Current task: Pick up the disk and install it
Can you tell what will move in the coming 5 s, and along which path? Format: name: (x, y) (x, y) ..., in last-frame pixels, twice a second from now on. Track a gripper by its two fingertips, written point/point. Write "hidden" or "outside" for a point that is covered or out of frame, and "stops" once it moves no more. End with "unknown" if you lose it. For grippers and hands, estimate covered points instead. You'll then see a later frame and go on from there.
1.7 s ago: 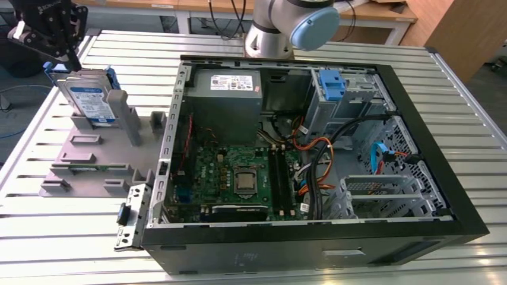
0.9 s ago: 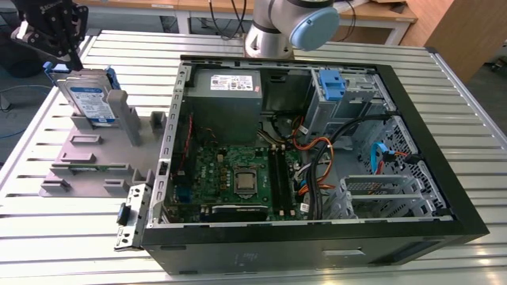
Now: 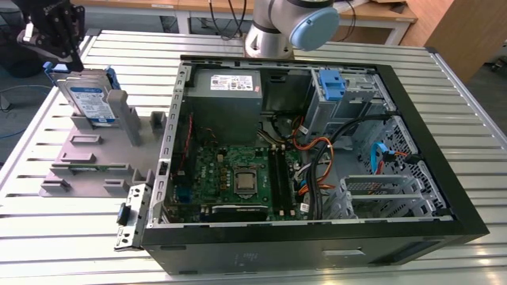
black robot gripper: (78, 71)/(80, 69) (78, 71)/(80, 68) (79, 71)/(81, 68) (79, 70)/(82, 67) (79, 70)/(82, 67) (79, 70)/(82, 67) (77, 72)/(82, 65) (74, 75)/(84, 62) (72, 77)/(85, 60) (71, 78)/(86, 58) (72, 82)/(88, 62)

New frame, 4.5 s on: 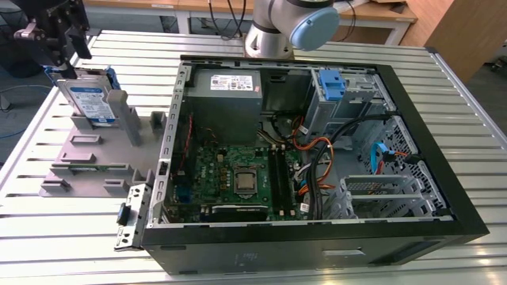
black robot gripper: (71, 78)/(86, 58) (72, 82)/(88, 62) (74, 85)/(89, 66) (75, 88)/(90, 69) (76, 89)/(90, 70) (76, 90)/(90, 72) (77, 91)/(90, 73) (78, 90)/(89, 75) (79, 90)/(88, 76) stops

